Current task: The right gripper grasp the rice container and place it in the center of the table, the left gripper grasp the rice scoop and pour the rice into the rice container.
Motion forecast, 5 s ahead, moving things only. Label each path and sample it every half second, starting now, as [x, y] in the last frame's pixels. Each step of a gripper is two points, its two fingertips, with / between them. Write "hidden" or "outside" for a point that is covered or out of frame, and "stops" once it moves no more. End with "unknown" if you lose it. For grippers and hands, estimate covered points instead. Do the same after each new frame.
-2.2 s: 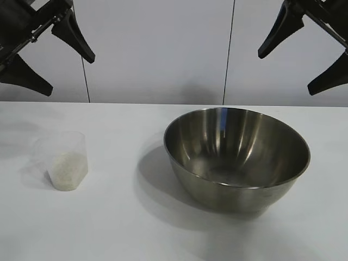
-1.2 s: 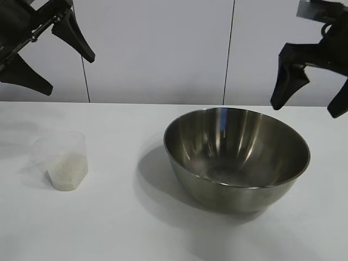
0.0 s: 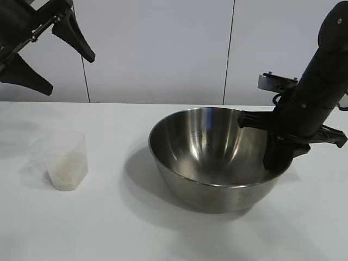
stainless steel bowl: [222, 159] [215, 159] [200, 148] [162, 145] [155, 169] stops
right gripper: [269, 168]/[276, 169] [263, 168]/[271, 169] [249, 159]/[257, 161] [217, 149]/[226, 151] [206, 164]/[221, 166] [189, 148]/[228, 150] [238, 93]/[287, 94] outside outside outside outside

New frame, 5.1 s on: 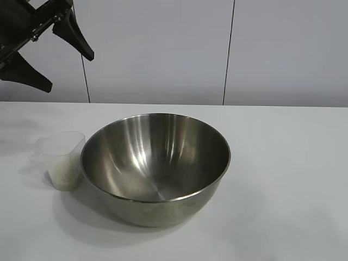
left gripper: [92, 59]/[50, 90] [93, 57]/[51, 89] [93, 56]/[52, 88] [77, 57]/[43, 86] [49, 58]/[28, 84] [27, 67]/[17, 90] [30, 105]/[23, 129] [32, 142]/[30, 167] [35, 171]/[37, 196] [40, 159]/[41, 177] [44, 147]/[46, 159]

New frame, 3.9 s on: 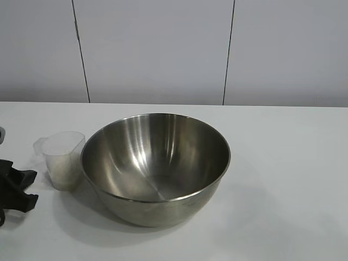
clear plastic rice scoop cup: [64, 160] [64, 158] [64, 157] [65, 155] [70, 135] [85, 75] [131, 82] [135, 88] [139, 94] [143, 99] [150, 100]
white rice: [68, 171] [68, 170] [67, 168] [67, 166] [71, 147] [87, 87] [130, 93] [136, 117] [142, 140] [148, 162] [152, 174]
left gripper: [35, 173]/[36, 199] [39, 161]/[40, 180] [43, 149]/[45, 162] [48, 136]/[49, 143] [54, 116]/[55, 122] [73, 52]/[73, 58] [138, 50]/[136, 56] [148, 59]/[146, 65] [159, 68]/[155, 73] [169, 76]/[164, 81] [175, 72]/[171, 77]

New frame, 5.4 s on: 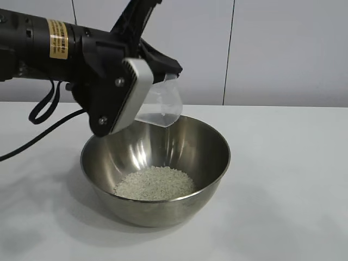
clear plastic rice scoop cup: [157, 102] [118, 104] [79, 106] [48, 115] [51, 153] [55, 162] [57, 163] [60, 163] stops
left gripper: [181, 69]/[176, 74] [124, 78]/[122, 84] [68, 88]/[68, 94] [24, 102]/[26, 108] [32, 138]/[33, 144] [37, 148]/[37, 154] [25, 138]/[23, 150] [12, 127]/[8, 145] [8, 43]/[14, 66] [37, 7]/[34, 16] outside

